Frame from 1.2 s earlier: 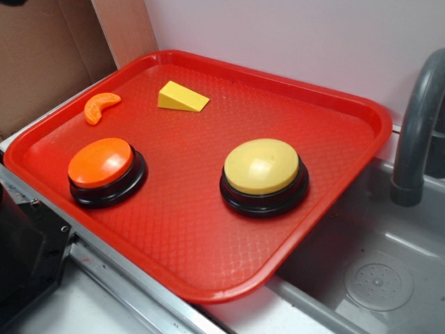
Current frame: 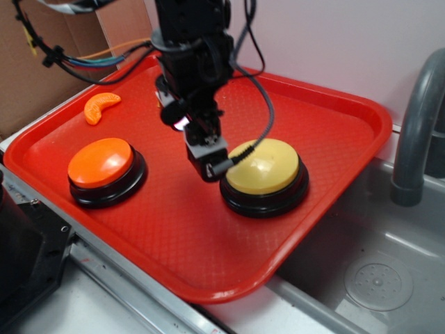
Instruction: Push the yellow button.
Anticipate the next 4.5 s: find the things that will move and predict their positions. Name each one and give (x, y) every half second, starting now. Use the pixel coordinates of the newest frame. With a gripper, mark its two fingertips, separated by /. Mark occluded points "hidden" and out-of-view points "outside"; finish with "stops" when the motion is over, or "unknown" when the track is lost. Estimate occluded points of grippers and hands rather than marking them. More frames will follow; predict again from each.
yellow button with black base: (264, 177) (272, 172) (277, 168) stops
robot's right gripper: (188, 130)/(214, 168) (216, 145)/(239, 177) (211, 107)/(225, 140) (263, 118)/(272, 158) (265, 120)/(272, 161) (241, 100)/(250, 137) (229, 82)/(236, 120) (211, 75)/(216, 114) (182, 67)/(187, 104) (156, 51)/(161, 86)

